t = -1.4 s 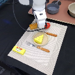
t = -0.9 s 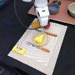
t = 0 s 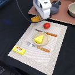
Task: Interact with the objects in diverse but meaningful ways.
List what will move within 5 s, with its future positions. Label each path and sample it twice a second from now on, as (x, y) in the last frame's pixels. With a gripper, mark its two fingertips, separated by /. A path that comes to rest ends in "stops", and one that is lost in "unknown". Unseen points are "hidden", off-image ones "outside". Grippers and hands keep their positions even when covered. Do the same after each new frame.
toy bread loaf: (37, 18) (36, 20) (36, 22) (36, 23) stops
gripper: (41, 18)/(39, 14) (39, 19)/(37, 16) (40, 19)/(36, 14) (40, 18)/(36, 13) (35, 23)/(32, 17) (28, 33)/(26, 25) (19, 45)/(20, 35) (13, 49)/(16, 39) (13, 51)/(19, 41) (15, 52)/(20, 43) (15, 53)/(21, 43)

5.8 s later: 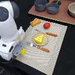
yellow butter box: (19, 50) (22, 50) (26, 48) (32, 42) (34, 34) (34, 26) (33, 23) (31, 25) (29, 28) (28, 31) (28, 33)
gripper: (15, 53)/(20, 45) (18, 52)/(20, 48) (22, 49)/(25, 45) (30, 44)/(32, 39) (33, 34)/(34, 30) (33, 25)/(33, 22) (32, 23)/(32, 20) (30, 26)/(30, 23) (27, 28)/(27, 25) (26, 31)/(27, 28) (27, 33)/(27, 27)

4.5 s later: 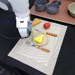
yellow butter box: (28, 31) (28, 33) stops
gripper: (26, 31)/(27, 28) (27, 33)/(27, 27) (28, 31)/(29, 23) (34, 15)/(33, 9) (40, 1)/outside outside outside outside outside outside (42, 2)/outside

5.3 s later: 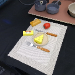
gripper: (42, 2)/outside (43, 5)/outside (43, 7)/(43, 2) (43, 9)/(42, 4) (43, 9)/(42, 4) (43, 10)/(42, 4) (43, 10)/(42, 4) (42, 11)/(42, 5) (42, 11)/(42, 5) (42, 10)/(42, 6) (42, 8)/(42, 8)

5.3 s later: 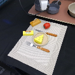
gray two-handled pot: (41, 5) (37, 5) (33, 4) (31, 5) (29, 9) (25, 12) (20, 15) (15, 19) (16, 22) (16, 27) (15, 33)
gripper: (42, 8)/(42, 8) (41, 8)/(41, 8) (38, 6)/(37, 6) (35, 8)/(35, 8) (33, 12)/(33, 12) (30, 15)/(30, 15) (25, 17)/(25, 17) (20, 22)/(20, 21) (17, 25)/(17, 25) (15, 28)/(15, 27) (10, 36)/(10, 36)

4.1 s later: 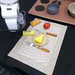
gray two-handled pot: (16, 22) (15, 28) (15, 34) (14, 40) (14, 45) (14, 46) stops
gripper: (16, 26)/(16, 26) (14, 29)/(14, 29) (10, 38)/(10, 37) (8, 47)/(8, 47) (8, 52)/(8, 52) (7, 54)/(10, 52) (3, 55)/(11, 47) (11, 49)/(19, 37) (24, 41)/(27, 31) (34, 36)/(34, 27) (40, 35)/(36, 27)

